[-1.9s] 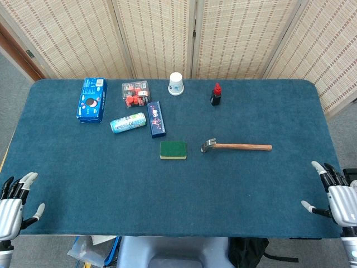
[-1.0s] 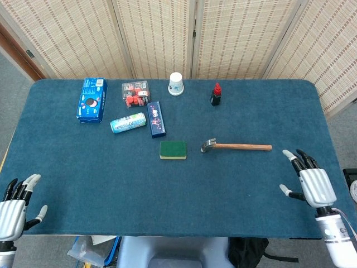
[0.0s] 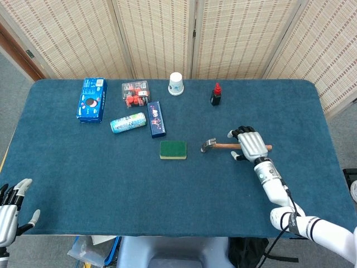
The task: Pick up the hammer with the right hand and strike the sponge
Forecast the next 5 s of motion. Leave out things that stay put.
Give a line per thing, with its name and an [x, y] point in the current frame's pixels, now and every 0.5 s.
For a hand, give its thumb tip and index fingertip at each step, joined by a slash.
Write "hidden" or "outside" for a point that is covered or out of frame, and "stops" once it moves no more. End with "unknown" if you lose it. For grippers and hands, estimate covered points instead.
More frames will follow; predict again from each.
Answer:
left robot hand: [39, 210]/[31, 180] [37, 212]/[29, 181] [35, 212]/[27, 181] [34, 212]/[25, 182] [33, 213]/[24, 183] [32, 214]/[23, 184] stops
right robot hand: [232, 152]/[228, 136] [228, 151]/[224, 140] [224, 153]/[220, 141] [221, 153]/[218, 141] [222, 152]/[218, 142] [222, 151]/[219, 142] [223, 150]/[219, 142] [223, 149]/[219, 142] [222, 148]/[219, 141] [220, 145]/[218, 137] [220, 142]/[218, 134]

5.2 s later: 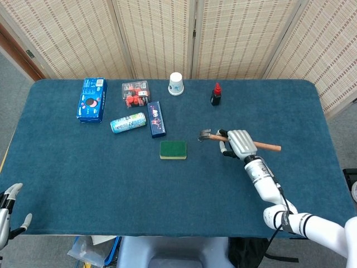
claw hammer with wooden handle: [239, 141] [234, 146] [225, 145] [216, 146] [211, 146] [213, 143] [213, 147] [213, 143] [234, 138] [233, 149] [230, 156]
left robot hand: [31, 214]/[22, 184] [33, 213]/[24, 183] [33, 214]/[24, 184] [31, 215]/[22, 185] [30, 216]/[21, 186] [32, 216]/[23, 186] [31, 217]/[22, 186] [30, 217]/[21, 187] [34, 216]/[25, 186] [35, 214]/[27, 184] [36, 207]/[28, 177]
right robot hand: [221, 142]/[218, 135] [216, 148]/[213, 140] [208, 147]/[204, 140] [199, 148]/[195, 141] [195, 148]/[191, 141] [196, 145]/[192, 138] [196, 149]/[192, 141] [197, 144]/[194, 136] [218, 137]/[215, 129] [218, 145]/[218, 122] [239, 153]/[240, 120]

